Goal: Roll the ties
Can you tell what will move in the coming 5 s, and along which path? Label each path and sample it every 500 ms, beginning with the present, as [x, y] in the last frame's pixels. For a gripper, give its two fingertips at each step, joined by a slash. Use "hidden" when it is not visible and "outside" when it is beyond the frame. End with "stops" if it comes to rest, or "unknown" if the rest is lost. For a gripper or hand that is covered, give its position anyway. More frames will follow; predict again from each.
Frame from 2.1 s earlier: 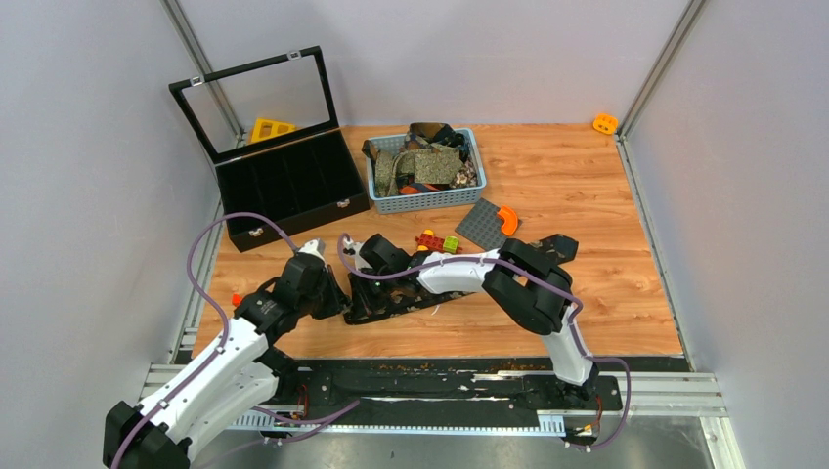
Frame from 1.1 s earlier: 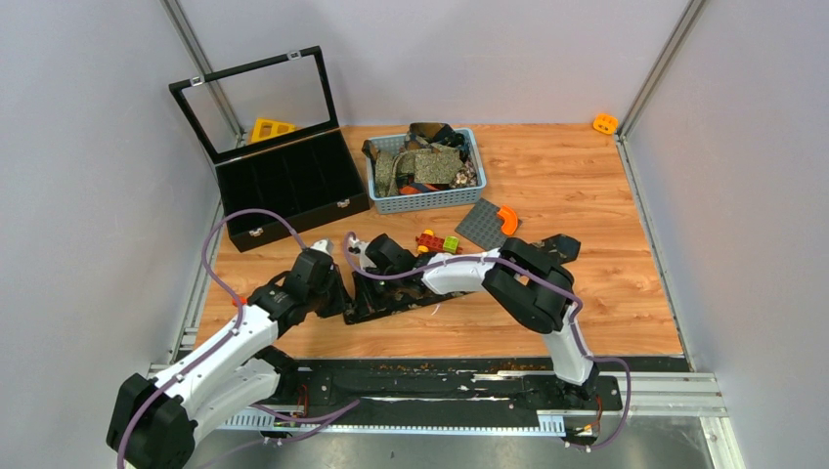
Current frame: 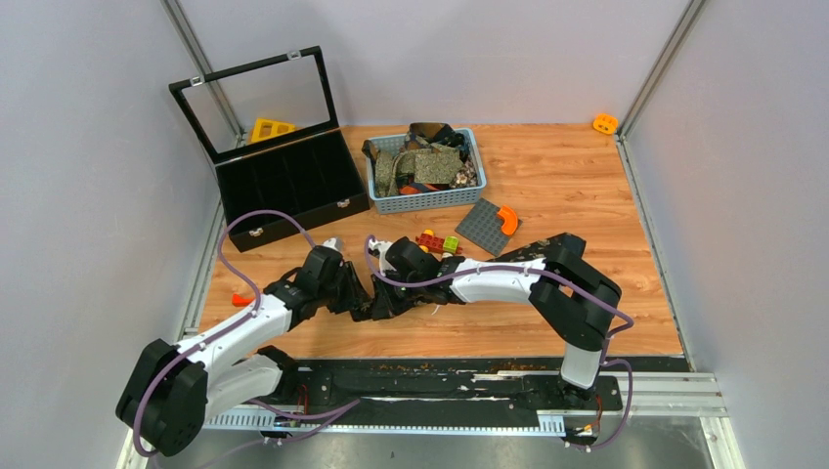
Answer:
robot's left gripper: [361, 302]/[370, 299] [359, 300]/[371, 295] [362, 301]/[362, 301] [362, 303]/[362, 303] [356, 306]/[366, 302] [349, 307]/[361, 302] [347, 315]/[360, 310] [355, 311]/[361, 309] stops
robot's right gripper: [374, 316]/[376, 315] [369, 312]/[375, 309] [370, 306]/[378, 303] [365, 300]/[374, 298] [371, 302]/[372, 301] [374, 302]/[375, 302] [373, 303]/[375, 303] [373, 303]/[374, 303] [379, 303]/[387, 300] [381, 305]/[383, 304] [378, 308]/[380, 307]

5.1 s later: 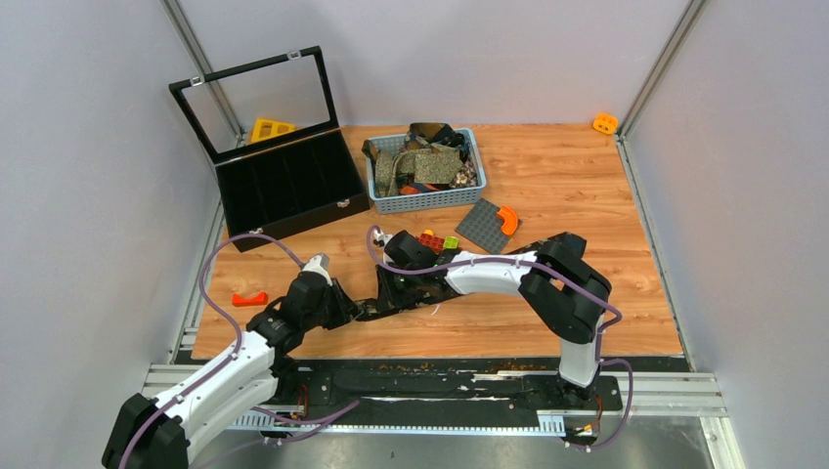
black floral tie: [464, 279] [463, 279] [461, 279] [457, 281] [450, 285] [448, 285] [447, 285] [448, 285] [450, 285] [456, 284] [457, 284]
robot's left gripper: [358, 310]/[360, 309] [356, 312]/[359, 311] [354, 312]/[356, 311] [352, 308]/[354, 308] [345, 306]/[348, 306] [341, 310]/[344, 310] [342, 311]/[345, 311] [352, 311]/[355, 311] [360, 311]/[379, 311] [372, 314]/[382, 313] [372, 317]/[381, 317]
robot's right gripper: [378, 307]/[379, 307] [374, 306]/[375, 305] [374, 306]/[376, 306] [366, 311]/[367, 311] [348, 316]/[349, 315] [356, 317]/[357, 316] [385, 302]/[387, 302] [399, 302]/[400, 302] [399, 300]/[400, 300] [387, 297]/[389, 297] [376, 307]/[382, 306]

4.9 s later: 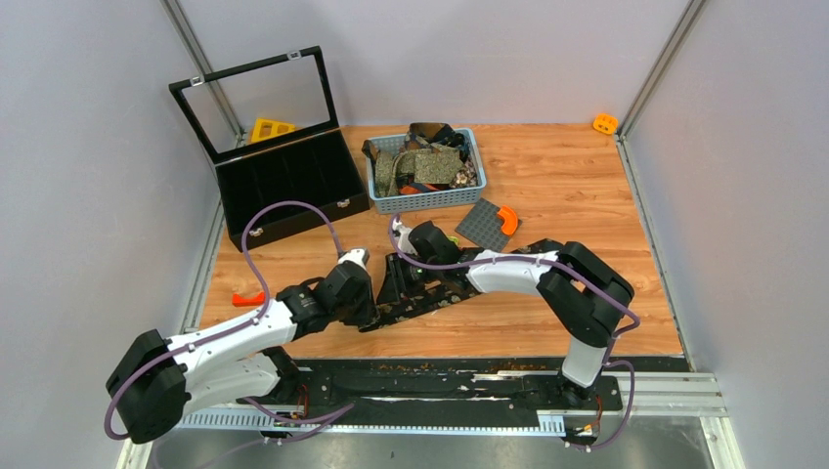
robot's left gripper: [374, 314]/[378, 314] [373, 318]/[383, 318] [352, 312]/[374, 310] [339, 316]/[360, 313] [347, 319]/[366, 316] [353, 320]/[366, 316] [353, 322]/[367, 318] [367, 317]/[367, 317] [364, 315]/[364, 315] [358, 317]/[358, 317] [355, 318]/[355, 318]
robot's right gripper: [378, 300]/[382, 299] [374, 311]/[380, 309] [376, 311]/[378, 311] [381, 313]/[383, 312] [380, 313]/[383, 313] [380, 313]/[382, 313] [379, 313]/[381, 313] [380, 313]/[383, 312] [386, 307]/[396, 304] [380, 314]/[383, 312] [376, 320]/[377, 319]

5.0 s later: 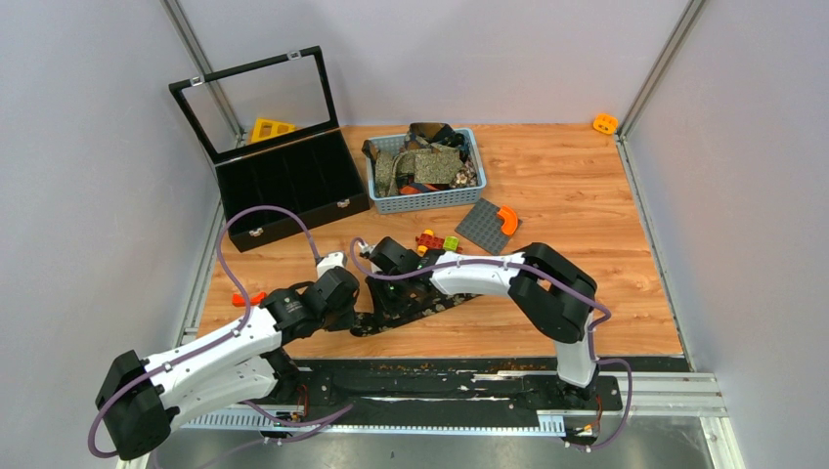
robot's left gripper: [356, 318]/[356, 318] [352, 317]/[352, 317] [345, 318]/[345, 318] [344, 318]/[344, 318] [348, 316]/[348, 316] [358, 314]/[360, 314] [357, 312]/[371, 311] [339, 315]/[362, 312] [329, 324]/[356, 312] [336, 329]/[358, 318] [351, 325]/[366, 317]
robot's right gripper: [377, 320]/[378, 319] [365, 324]/[366, 323] [360, 324]/[362, 324] [357, 317]/[358, 317] [359, 320]/[360, 319] [370, 320]/[371, 320] [375, 312]/[376, 311] stops

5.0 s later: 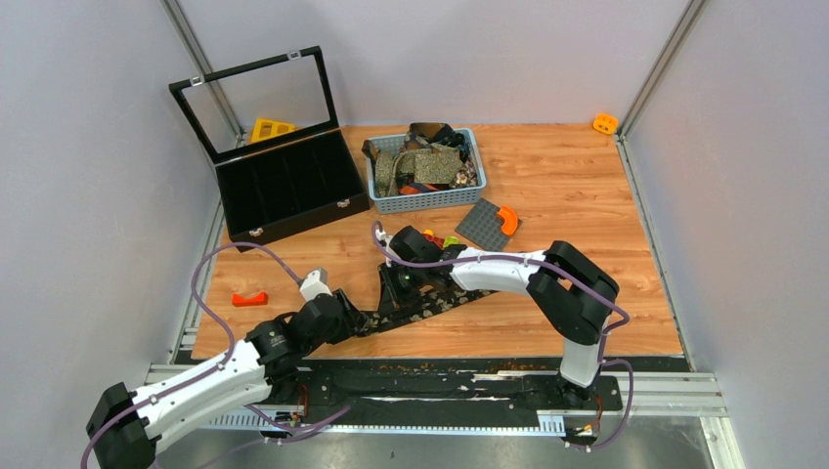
robot's left gripper: [354, 324]/[366, 318] [357, 316]/[359, 315] [341, 310]/[344, 310] [337, 306]/[340, 307] [350, 307]/[352, 308] [360, 306]/[373, 311] [367, 305]/[388, 309] [356, 299]/[386, 302] [323, 308]/[355, 306] [322, 313]/[353, 309] [334, 313]/[363, 310]
robot's right gripper: [380, 311]/[381, 311] [387, 300]/[388, 300] [405, 295]/[406, 294] [436, 279]/[437, 279] [451, 265]/[452, 265] [452, 263]/[454, 263] [450, 266]/[452, 266] [416, 289]/[421, 288] [375, 303]/[377, 303] stops

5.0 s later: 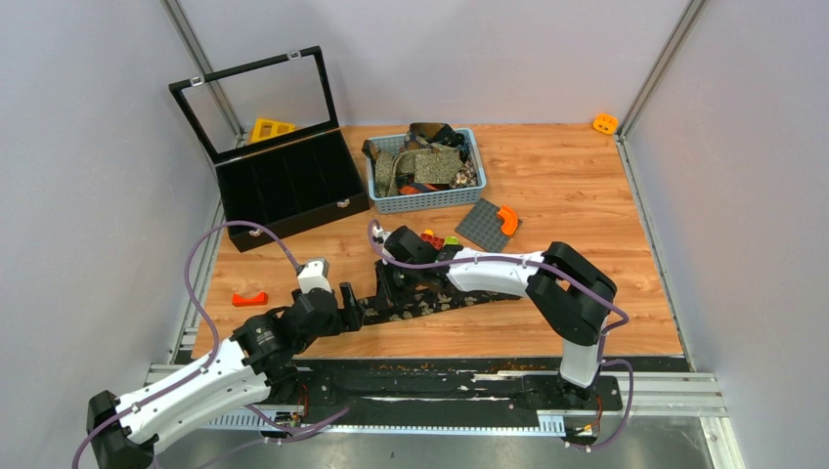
robot's left gripper: [332, 313]/[363, 310] [345, 312]/[370, 307] [355, 314]/[373, 310] [367, 310]/[372, 309] [363, 311]/[369, 310] [350, 307]/[356, 306] [346, 298]/[352, 298] [348, 293]/[354, 295] [362, 295]/[367, 298] [373, 297]/[387, 304] [377, 289]/[406, 296]
robot's right gripper: [376, 306]/[377, 306] [378, 308]/[379, 308] [378, 307]/[379, 306] [380, 307]/[381, 306] [379, 293]/[381, 293] [388, 292]/[389, 291] [415, 269]/[430, 267] [439, 259]/[455, 258] [458, 251]/[473, 251] [464, 255]/[479, 255] [461, 257]/[475, 257]

